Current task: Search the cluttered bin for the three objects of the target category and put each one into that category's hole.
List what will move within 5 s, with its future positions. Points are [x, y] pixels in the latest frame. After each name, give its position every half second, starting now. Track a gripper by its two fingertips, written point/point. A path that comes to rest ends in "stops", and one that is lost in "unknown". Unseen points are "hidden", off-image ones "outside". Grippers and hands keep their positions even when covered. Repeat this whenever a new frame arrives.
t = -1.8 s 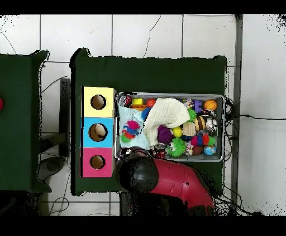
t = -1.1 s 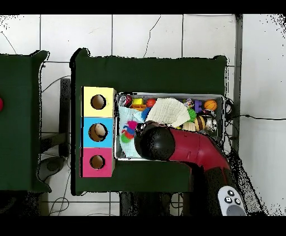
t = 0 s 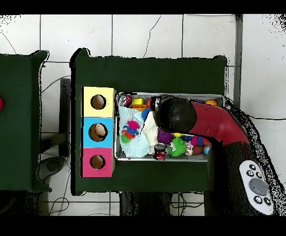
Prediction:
gripper: [160, 100]/[170, 101] [160, 91]/[170, 91] [150, 87]/[160, 87] [147, 91]/[156, 90] [152, 95]/[161, 93] [161, 97]/[170, 96] [177, 100]/[186, 99] [187, 104]/[196, 103] [192, 109]/[200, 108] [190, 108]/[198, 107] [187, 105]/[195, 105]

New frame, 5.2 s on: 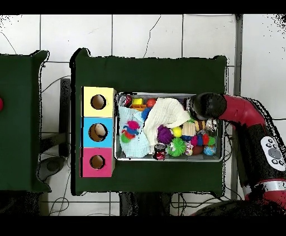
gripper: [186, 104]/[194, 104] [181, 102]/[190, 102] [181, 100]/[189, 99] [180, 99]/[188, 98] [180, 99]/[189, 97] [180, 99]/[189, 97] [181, 99]/[190, 97] [185, 102]/[194, 100] [188, 109]/[197, 107] stops

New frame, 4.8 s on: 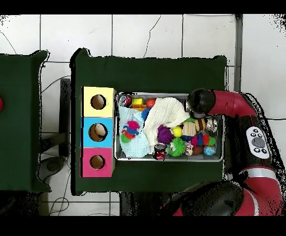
gripper: [189, 108]/[197, 107] [189, 107]/[197, 107] [192, 105]/[192, 105] [191, 101]/[191, 101] [191, 101]/[191, 101] [187, 107]/[187, 107] [185, 112]/[185, 112] [185, 108]/[185, 108] [174, 105]/[174, 105] [161, 104]/[161, 104] [133, 104]/[133, 104]

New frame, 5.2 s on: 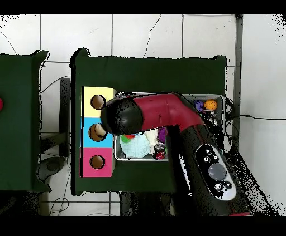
gripper: [123, 105]/[123, 105] [101, 106]/[101, 106] [98, 101]/[98, 101] [103, 96]/[103, 96] [102, 93]/[102, 93] [101, 91]/[101, 91] [100, 92]/[100, 92] [98, 96]/[98, 96] [100, 105]/[100, 105] [103, 105]/[103, 105] [102, 105]/[106, 105]

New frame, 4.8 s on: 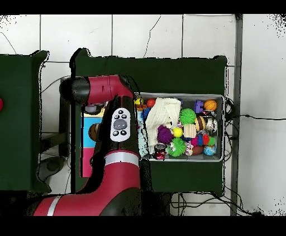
gripper: [104, 105]/[104, 105] [100, 105]/[106, 105] [100, 105]/[106, 105] [100, 105]/[106, 105] [104, 105]/[104, 105] [104, 105]/[104, 105] [105, 105]/[105, 105] [104, 99]/[104, 99] [105, 98]/[105, 98] [102, 100]/[104, 100] [95, 102]/[104, 102]

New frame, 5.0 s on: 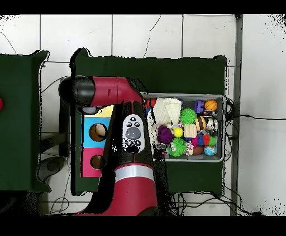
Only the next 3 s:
gripper: [94, 102]/[104, 102] [95, 102]/[104, 102] [105, 102]/[114, 103] [138, 99]/[148, 101] [158, 102]/[167, 104] [165, 108]/[174, 109] [173, 116]/[182, 116]

